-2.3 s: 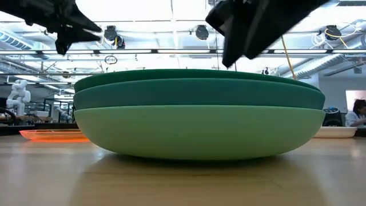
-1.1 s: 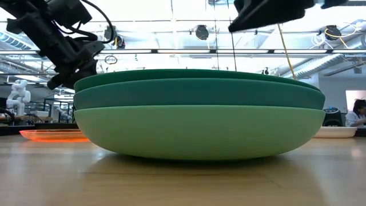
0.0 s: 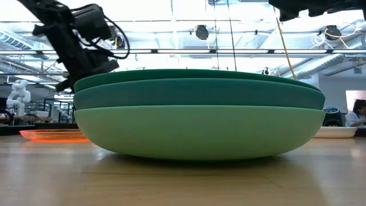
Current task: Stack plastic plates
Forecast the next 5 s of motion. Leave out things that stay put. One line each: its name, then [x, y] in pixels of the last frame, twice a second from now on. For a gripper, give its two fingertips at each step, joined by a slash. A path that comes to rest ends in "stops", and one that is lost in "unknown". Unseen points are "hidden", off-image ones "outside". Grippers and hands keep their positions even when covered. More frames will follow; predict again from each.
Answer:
robot's left gripper: [102, 107]/[108, 105] [81, 113]/[87, 114] [88, 115]/[93, 116] [91, 122]/[97, 123] [93, 121]/[99, 123] [93, 121]/[99, 123] [93, 121]/[99, 123] [93, 121]/[98, 123] [87, 125]/[93, 127] stops

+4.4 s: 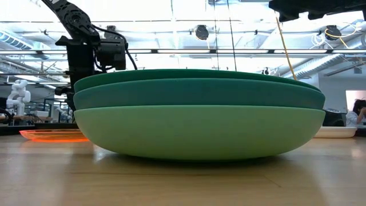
black plate: [70, 129] [67, 125] [65, 122] hidden [141, 57] [158, 56] [185, 55] hidden hidden hidden hidden
robot's left gripper: [87, 125]/[93, 127] [87, 125]/[92, 127] [90, 124]/[90, 124] [88, 114]/[88, 114] [129, 59]/[129, 59] [167, 18]/[167, 18] [185, 3]/[185, 3] [184, 29]/[184, 26] [185, 29]/[185, 25] [189, 35]/[187, 26] [172, 55]/[166, 51]
robot's right gripper: outside/[272, 3] outside/[272, 3] outside/[272, 3] [281, 1]/[272, 5] [279, 3]/[271, 6] [279, 3]/[271, 6] [277, 5]/[269, 8] [278, 5]/[269, 8] [278, 5]/[270, 8] [278, 5]/[270, 9] [268, 18]/[264, 22]

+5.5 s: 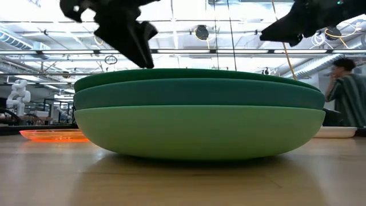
beige plate: [321, 132] [321, 132] [321, 132] [321, 132] [321, 132] [321, 132] [322, 132] [325, 132] [292, 106] [239, 65] [197, 41]
robot's left gripper: [152, 68]/[144, 66] [141, 53]/[134, 54] [121, 42]/[118, 42] [116, 33]/[113, 33] [114, 41]/[111, 41] [112, 43]/[110, 44] stops
robot's right gripper: [263, 32]/[262, 36] [251, 42]/[252, 47] [255, 59]/[259, 64] [298, 99]/[305, 99] [292, 116]/[298, 114] [285, 121]/[290, 119] [290, 131]/[295, 129] [292, 130]/[292, 129] [284, 104]/[284, 104] [224, 40]/[224, 41] [197, 13]/[197, 13]

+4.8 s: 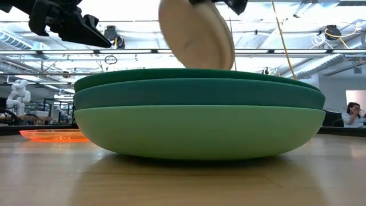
beige plate: [197, 33] [198, 53] hidden hidden hidden hidden hidden hidden hidden hidden hidden
dark green plate: [198, 102] [197, 101] [200, 90] stops
robot's left gripper: [112, 45]/[109, 45] [112, 45]/[109, 45] [112, 45]/[109, 45] [112, 51]/[110, 49] [115, 75]/[114, 73] [111, 86]/[111, 83] [124, 98]/[125, 97] [139, 101]/[140, 100] [141, 113]/[145, 113] [144, 119]/[148, 120] [137, 126]/[141, 127]
robot's right gripper: [198, 6]/[198, 7] [211, 30]/[211, 31] [219, 23]/[216, 32] [231, 41]/[226, 47] [239, 50]/[234, 52] [231, 42]/[228, 44] [225, 42]/[225, 43] [225, 42]/[224, 43] [232, 34]/[232, 35] stops

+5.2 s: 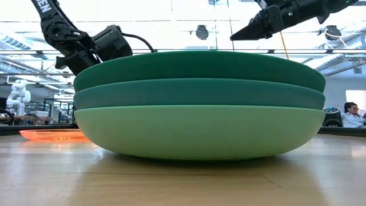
robot's left gripper: [135, 127]/[138, 129] [136, 134]/[140, 136] [138, 134]/[139, 135] [141, 132]/[142, 132] [151, 115]/[152, 116] [149, 115]/[150, 116] [147, 118]/[149, 122] [144, 132]/[146, 138] stops

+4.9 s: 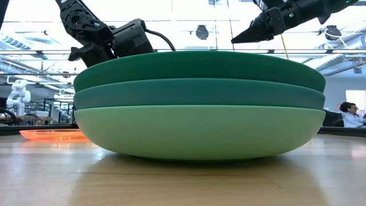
translucent blue plate: hidden hidden hidden hidden hidden [160, 72] [178, 57] [188, 53] hidden hidden hidden
robot's left gripper: [144, 133]/[145, 136] [144, 133]/[145, 136] [143, 133]/[144, 135] [144, 133]/[144, 133] [151, 110]/[151, 110] [157, 55]/[157, 55] [167, 26]/[167, 26] [172, 25]/[172, 25] [177, 30]/[174, 25] [148, 52]/[140, 51] [129, 50]/[123, 51]
robot's right gripper: [234, 39]/[233, 40] [234, 39]/[233, 40] [234, 39]/[233, 40] [235, 42]/[235, 43] [243, 53]/[243, 55] [251, 48]/[250, 51] [250, 47]/[250, 50] [250, 47]/[250, 50] [250, 47]/[250, 50] [245, 60]/[246, 63] [246, 104]/[249, 106]

